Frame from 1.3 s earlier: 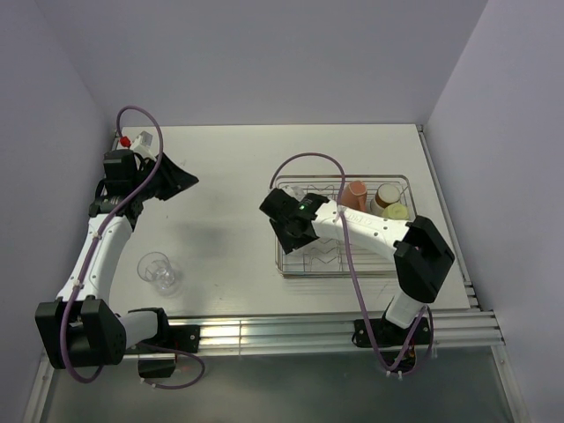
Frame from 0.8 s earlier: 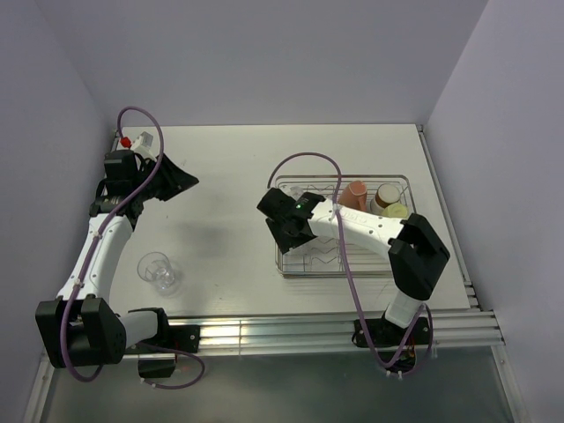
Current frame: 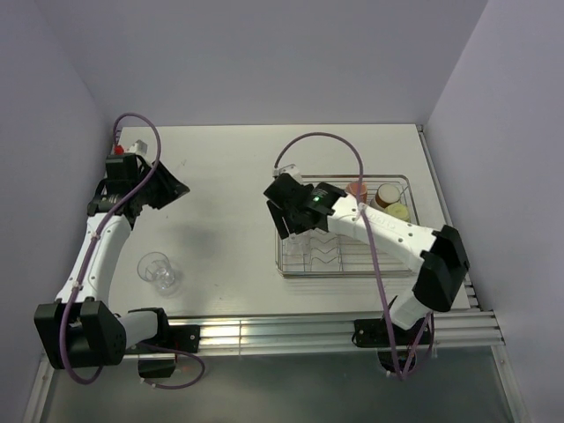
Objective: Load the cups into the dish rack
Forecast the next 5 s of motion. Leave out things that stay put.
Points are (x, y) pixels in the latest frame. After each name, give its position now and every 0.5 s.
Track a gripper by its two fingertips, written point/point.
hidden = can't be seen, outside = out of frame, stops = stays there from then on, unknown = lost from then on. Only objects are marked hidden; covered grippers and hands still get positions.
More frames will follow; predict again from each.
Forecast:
large clear glass tumbler: (158, 271) (158, 271) (158, 271) (158, 271) (160, 260) (173, 213) (227, 168) (254, 171) (259, 173) (262, 174) (264, 177)
robot's left gripper: (179, 194)/(187, 188) (149, 229)/(163, 217) (155, 261)/(167, 250) (160, 259)/(170, 249) (171, 258)/(172, 258) (184, 202)/(184, 201) (234, 171)/(234, 171) (250, 177)/(250, 177) (256, 180)/(256, 180) (259, 182)/(259, 183) (261, 184)/(261, 185)
robot's right gripper: (287, 230)/(311, 219) (285, 213)/(310, 205) (286, 219)/(311, 210) (287, 219)/(312, 211) (289, 220)/(314, 212) (299, 201)/(325, 197) (289, 161)/(312, 163) (274, 171)/(286, 171) (267, 172)/(277, 171) (263, 177)/(273, 174) (263, 180)/(269, 178)

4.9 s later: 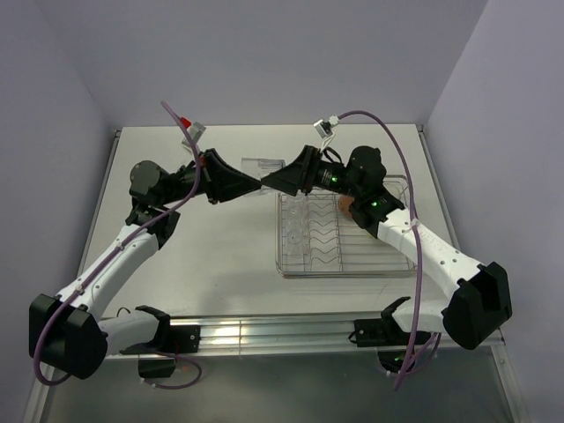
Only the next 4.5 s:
large clear glass tumbler: (264, 176) (264, 178) (287, 181) (335, 196) (360, 224) (359, 232) (356, 235) stops
robot's left gripper: (260, 183)/(260, 184) (262, 183)/(263, 185) (238, 167)/(247, 167) (208, 180)/(222, 179) (203, 190)/(217, 189) (204, 192)/(218, 191) stops
robot's right gripper: (262, 179)/(270, 176) (264, 180)/(271, 179) (283, 180)/(297, 181) (329, 197)/(353, 203) (353, 222)/(380, 228) (351, 228)/(377, 233) (347, 231)/(372, 236) (346, 234)/(372, 239) (344, 233)/(375, 239) (352, 211)/(384, 220)

